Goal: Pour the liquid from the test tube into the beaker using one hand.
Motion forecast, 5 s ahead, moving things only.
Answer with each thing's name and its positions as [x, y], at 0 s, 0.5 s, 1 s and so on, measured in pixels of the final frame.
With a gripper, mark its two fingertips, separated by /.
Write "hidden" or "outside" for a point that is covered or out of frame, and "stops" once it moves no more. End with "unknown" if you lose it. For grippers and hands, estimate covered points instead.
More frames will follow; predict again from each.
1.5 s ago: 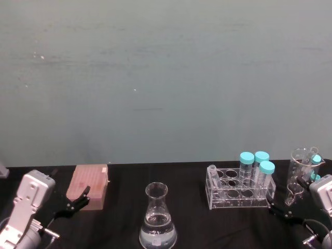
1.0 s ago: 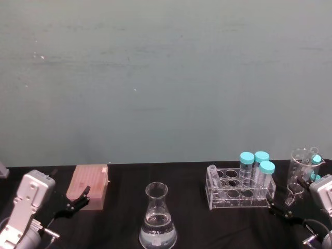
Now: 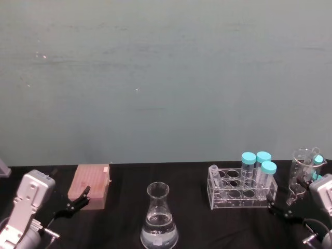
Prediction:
right gripper: [268, 196]/[298, 178] [251, 189]/[280, 169] [235, 182]/[261, 159] [224, 181]/[247, 159] [219, 181]/[241, 159] [217, 179]/[237, 157] [211, 180]/[230, 157] [206, 180]/[225, 157] [204, 182]/[223, 160] stops

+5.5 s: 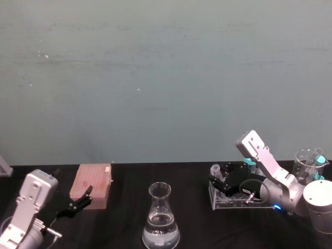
clear uncapped test tube: [220, 181] [222, 179] [221, 181] [218, 165] [218, 153] [214, 157] [205, 158] [195, 161] [187, 166] [185, 164] [182, 166]
right gripper: [210, 176]/[221, 168] [212, 175]/[222, 170] [211, 176]/[221, 170] [206, 159]/[218, 155] [206, 147]/[218, 144] [200, 152]/[210, 144] [188, 155]/[196, 146] [176, 158]/[182, 148] [171, 165]/[173, 155] [170, 166]/[171, 156] [168, 170]/[168, 160]

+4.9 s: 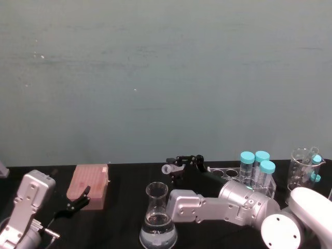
clear uncapped test tube: [182, 166] [181, 167] [181, 168] [182, 167] [182, 167] [182, 167] [181, 165] [181, 163] [180, 162] [181, 162] [205, 160]
right gripper: [168, 170]/[168, 160] [169, 171]/[168, 161] [171, 171]/[169, 162] [172, 172]/[169, 163] [173, 173]/[169, 164] [174, 173]/[168, 165] [174, 171]/[168, 163] [174, 170]/[168, 162] [173, 169]/[167, 162] [174, 169]/[167, 162] [190, 160]/[192, 150]

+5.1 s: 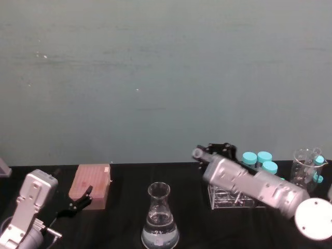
clear uncapped test tube: [211, 159] [225, 152] [224, 157] [224, 159] [221, 165] [221, 170] [221, 174] [221, 179] [219, 183] stops
right gripper: [193, 157]/[199, 147] [212, 146]/[224, 142] [215, 149]/[228, 146] [214, 152]/[227, 149] [211, 156]/[224, 154] [211, 162]/[224, 159] [211, 166]/[224, 163] [208, 169]/[224, 160] [204, 173]/[224, 155] stops

